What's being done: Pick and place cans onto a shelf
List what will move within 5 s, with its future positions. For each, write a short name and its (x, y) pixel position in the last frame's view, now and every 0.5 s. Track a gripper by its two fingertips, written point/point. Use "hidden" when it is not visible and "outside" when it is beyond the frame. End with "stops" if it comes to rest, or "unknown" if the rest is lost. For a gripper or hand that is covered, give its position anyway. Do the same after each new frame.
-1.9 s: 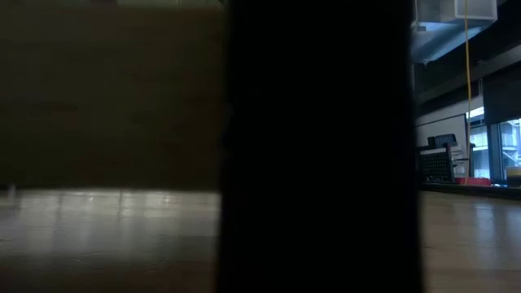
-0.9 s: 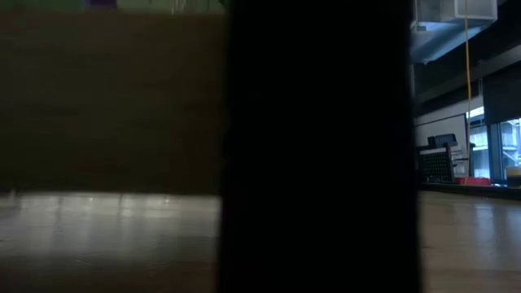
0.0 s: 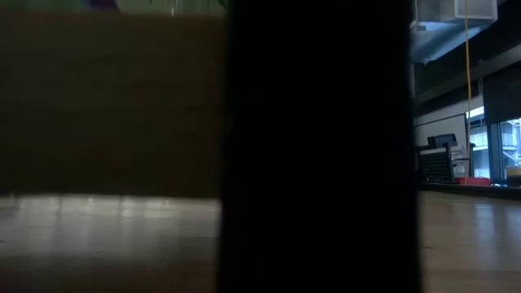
black robot gripper: outside outside (396, 23)/(391, 50) (396, 37)/(390, 65) (396, 55)/(389, 83) (395, 55)/(389, 84) (393, 51)/(388, 80) (392, 49)/(388, 80) (395, 76)/(391, 104) (397, 76)/(392, 106) (409, 52)/(396, 95)

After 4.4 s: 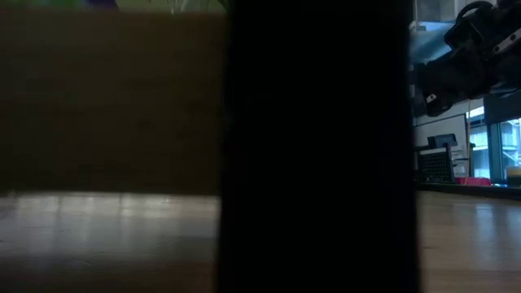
black robot gripper: (395, 81)/(391, 108) (407, 57)/(395, 97) (418, 33)/(400, 84) (425, 14)/(405, 68) (425, 18)/(405, 70) (425, 42)/(405, 85) (426, 58)/(406, 94) stops

